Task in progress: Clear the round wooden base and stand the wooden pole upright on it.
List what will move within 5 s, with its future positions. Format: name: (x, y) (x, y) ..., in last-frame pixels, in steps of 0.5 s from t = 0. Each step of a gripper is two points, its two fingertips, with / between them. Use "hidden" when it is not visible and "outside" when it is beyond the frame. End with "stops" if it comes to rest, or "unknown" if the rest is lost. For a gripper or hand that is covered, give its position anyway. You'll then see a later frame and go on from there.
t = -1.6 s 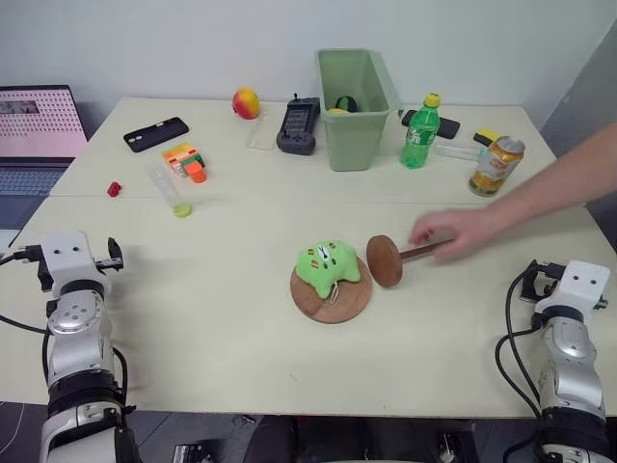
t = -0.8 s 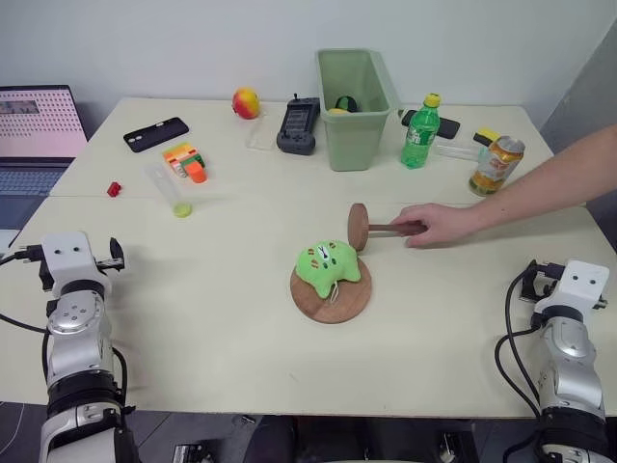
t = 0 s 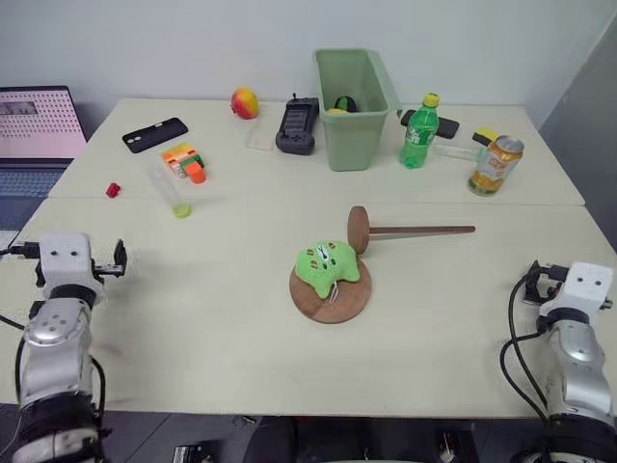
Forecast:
green plush toy: (327, 266) (327, 266) (327, 266) (322, 259) (290, 227) (245, 191) (239, 193) (238, 192) (237, 192) (234, 192) hidden
left gripper: (121, 240)/(56, 243) (232, 238)/(207, 260) (323, 237)/(330, 273) (319, 239)/(328, 265) (288, 214)/(296, 229) (245, 178)/(255, 187) (230, 163)/(259, 181) (296, 227)/(303, 275) (304, 227)/(311, 276) (311, 215)/(320, 265) (314, 197)/(326, 250)
right gripper: (537, 260)/(588, 271) (459, 286)/(496, 272) (397, 307)/(424, 274) (396, 303)/(426, 272) (387, 281)/(415, 246) (369, 269)/(396, 230) (382, 269)/(407, 231) (412, 260)/(422, 217) (400, 250)/(403, 209) (402, 244)/(398, 204) (403, 250)/(399, 215)

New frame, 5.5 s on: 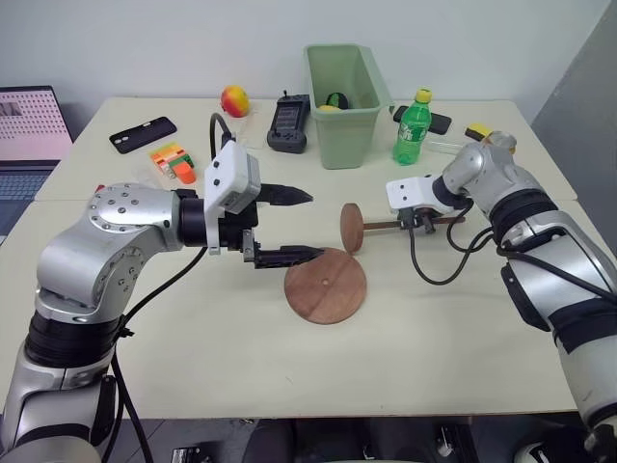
green plush toy: hidden (232, 193) (233, 193) (242, 192) (243, 193) (244, 196) (242, 202) (242, 207) (242, 213) (243, 213) (241, 206)
wooden pole with disc top: (385, 226) (367, 190) (337, 134) (333, 172) (332, 189) (333, 203) (331, 202) (323, 205) (321, 210) (322, 210) (328, 208)
left gripper: (313, 199)/(325, 251) (296, 211)/(315, 259) (253, 272)/(288, 307) (236, 291)/(275, 329) (236, 286)/(276, 323) (239, 283)/(278, 321) (240, 272)/(278, 310) (236, 271)/(275, 308) (236, 272)/(275, 308) (237, 269)/(275, 306) (239, 263)/(276, 300)
right gripper: (401, 229)/(400, 220) (378, 206)/(380, 197) (333, 183)/(339, 175) (325, 220)/(333, 211) (326, 232)/(334, 224) (327, 245)/(334, 237) (325, 244)/(333, 237) (321, 247)/(328, 238) (319, 249)/(326, 241) (319, 251)/(326, 242) (324, 251)/(332, 241)

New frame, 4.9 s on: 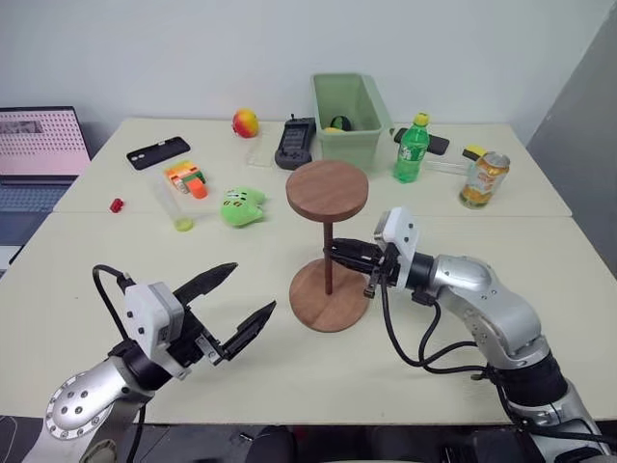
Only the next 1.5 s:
green plush toy: (242, 206) (238, 203) (238, 194) (243, 192)
wooden pole with disc top: (328, 208) (327, 205) (337, 205) (347, 206)
left gripper: (238, 263)/(276, 301) (241, 261)/(279, 298) (241, 259)/(279, 296) (255, 258)/(281, 306)
right gripper: (324, 251)/(332, 241) (323, 250)/(332, 239) (328, 294)/(339, 273) (362, 298)/(374, 261)

